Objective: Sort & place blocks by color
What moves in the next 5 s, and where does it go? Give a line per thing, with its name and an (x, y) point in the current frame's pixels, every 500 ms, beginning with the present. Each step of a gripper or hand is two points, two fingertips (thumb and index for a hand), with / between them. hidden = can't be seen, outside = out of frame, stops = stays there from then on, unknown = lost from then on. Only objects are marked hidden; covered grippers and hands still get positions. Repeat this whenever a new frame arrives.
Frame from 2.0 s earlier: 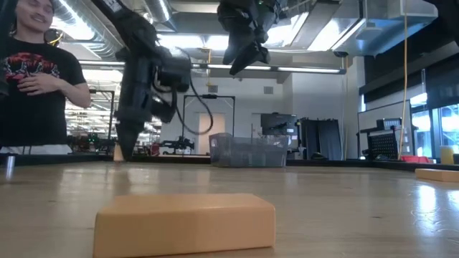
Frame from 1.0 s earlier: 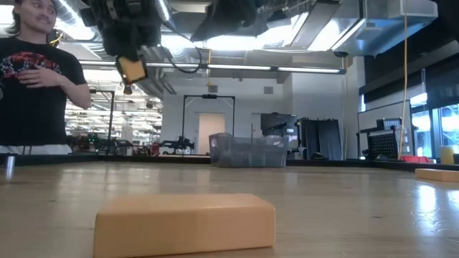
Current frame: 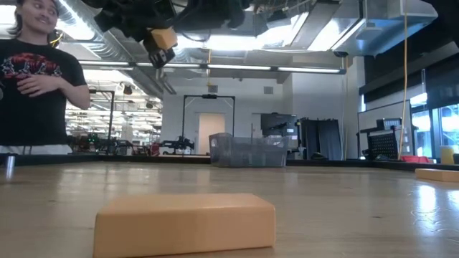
orange block: (164, 37) (164, 34) (164, 31) (168, 34) (173, 37) (177, 41) (179, 37) (180, 33) (180, 30) (183, 30) (188, 33)
human hand on the right: (30, 75)/(17, 83) (35, 66)/(23, 71) (41, 58)/(29, 59) (47, 59)/(34, 59) (53, 62)/(39, 62) (59, 65)/(44, 65) (73, 67)/(62, 67) (87, 69)/(80, 70) (60, 62)/(50, 61) (43, 58)/(32, 57) outside
robot's left gripper: (176, 38)/(171, 25) (183, 39)/(180, 26) (178, 31)/(174, 17) (180, 39)/(176, 26) (188, 36)/(185, 24) (189, 38)/(186, 26) (189, 39)/(187, 27) (194, 31)/(191, 18) (196, 28)/(193, 15) (196, 29)/(193, 16) (193, 36)/(190, 20)
robot's right gripper: (174, 29)/(169, 28) (175, 37)/(173, 34) (175, 36)/(171, 32) (177, 38)/(173, 35) (178, 38)/(177, 37) (179, 41)/(180, 40) (180, 43)/(180, 40) (179, 38)/(181, 34) stops

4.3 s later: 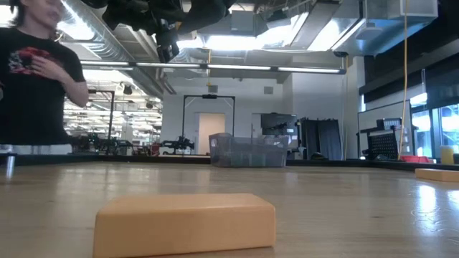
orange block: (181, 29) (186, 32) (191, 35) (196, 38) (232, 27) (268, 30) (294, 26) (341, 24) (443, 43) hidden hidden
robot's left gripper: (196, 28)/(193, 15) (196, 32)/(193, 17) (192, 39)/(189, 22) (186, 49)/(183, 35) (180, 62)/(175, 53) (182, 60)/(174, 53) (182, 55)/(172, 48) (179, 57)/(169, 49) (180, 60)/(171, 53) stops
robot's right gripper: (179, 36)/(183, 34) (180, 37)/(184, 34) (179, 38)/(182, 36) (188, 39)/(191, 38) (216, 21)/(221, 24) (269, 40)/(273, 43) (278, 21)/(282, 29) (325, 31)/(329, 37) outside outside outside

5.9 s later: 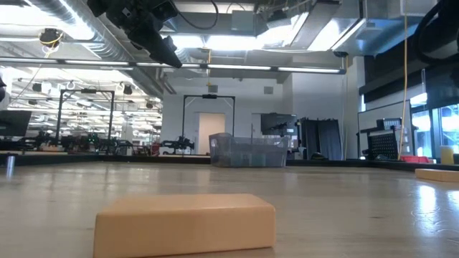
robot's left gripper: (181, 63)/(173, 56) (181, 63)/(173, 56) (180, 64)/(174, 55) (192, 29)/(187, 19) (175, 6)/outside (146, 11)/outside (169, 44)/(149, 6) (165, 47)/(151, 9) (138, 36)/(125, 3) (135, 28)/outside (134, 28)/outside
robot's right gripper: outside outside outside outside outside outside outside outside/(296, 5) (282, 89)/(240, 103) (202, 161)/(174, 160) (213, 183)/(194, 179)

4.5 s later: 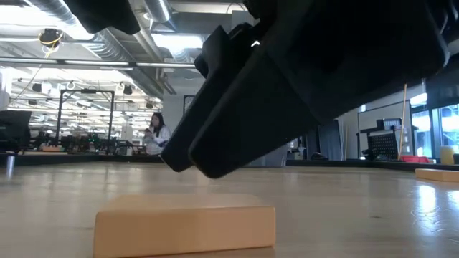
orange block: (184, 225) (184, 225) (184, 225) (186, 222) (164, 208) (166, 210) (231, 164) (295, 118) (335, 83) (339, 62) hidden
robot's left gripper: (135, 28)/outside (134, 28)/outside (133, 28)/outside (133, 28)/outside (133, 28)/outside (133, 28)/outside (120, 39)/(103, 7) (95, 49)/(68, 23) (83, 47)/(52, 21) (111, 12)/outside (117, 21)/outside
robot's right gripper: (202, 161)/(174, 160) (213, 183)/(194, 179) (229, 197)/(209, 191) (252, 235)/(232, 219) (219, 214)/(212, 200) (224, 214)/(217, 203) (288, 142)/(274, 142) (315, 75)/(307, 79) (366, 72)/(356, 73) (358, 50)/(351, 54) (442, 44)/(436, 47)

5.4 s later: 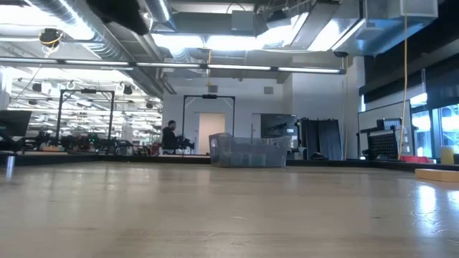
orange block: (439, 175) (439, 175) (439, 175) (439, 175) (439, 175) (439, 175) (439, 175) (439, 175) (439, 175) (438, 175) (413, 175)
robot's left gripper: (144, 31)/(136, 12) (212, 15)/outside (215, 20)/outside (215, 20)/outside (214, 19)/outside (208, 25)/(204, 5) (204, 30)/(199, 12) (206, 37)/(204, 19) stops
robot's right gripper: outside outside outside outside outside outside (444, 62)/outside (434, 138)/(451, 133) (423, 172)/(443, 168) (418, 173)/(435, 170) (393, 166)/(410, 167)

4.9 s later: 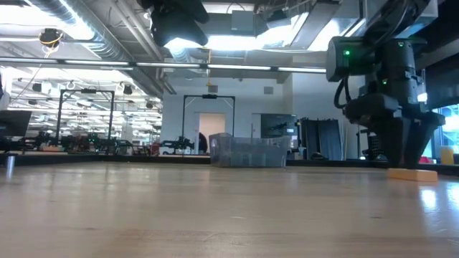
orange block: (413, 175) (413, 175) (413, 175) (413, 175) (413, 175) (394, 166) (395, 110) hidden hidden hidden hidden
robot's left gripper: (206, 40)/(207, 21) (201, 44)/(201, 25) (201, 44)/(200, 26) (201, 44)/(200, 26) (201, 44)/(200, 26) (201, 44)/(200, 26) (201, 44)/(200, 26) (200, 43)/(198, 24) stops
robot's right gripper: (396, 168)/(412, 169) (398, 156)/(416, 156) (400, 161)/(420, 160) (399, 163)/(421, 162) (405, 183)/(429, 183) (389, 170)/(399, 170) (392, 116)/(397, 119) outside outside outside outside

